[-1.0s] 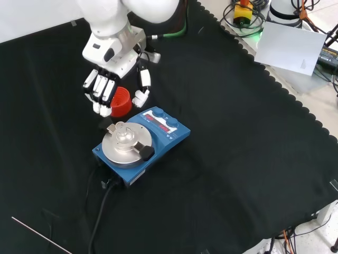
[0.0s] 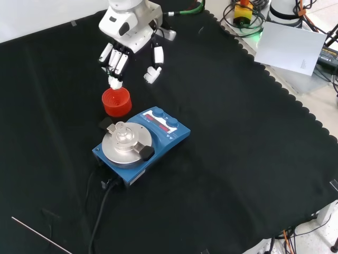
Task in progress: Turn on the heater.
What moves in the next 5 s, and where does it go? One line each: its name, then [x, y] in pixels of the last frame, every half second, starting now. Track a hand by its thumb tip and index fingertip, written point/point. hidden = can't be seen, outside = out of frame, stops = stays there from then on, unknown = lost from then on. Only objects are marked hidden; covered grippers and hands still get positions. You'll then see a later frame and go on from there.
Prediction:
white robot hand: [148, 80]/[116, 86] [157, 72]/[127, 79] [163, 69]/[136, 79] [168, 70]/[143, 84] [171, 73]/[149, 90] [173, 76]/[154, 97] [176, 80]/[160, 103] [181, 84]/[166, 108] [185, 87]/[171, 113] [188, 89]/[174, 115] [189, 91]/[176, 117]

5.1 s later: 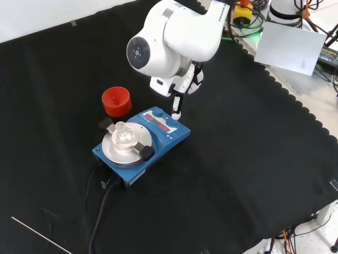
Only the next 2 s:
white robot hand: [189, 92]/[176, 117] [187, 94]/[174, 119] [186, 95]/[173, 121] [185, 97]/[172, 123] [184, 93]/[171, 119]

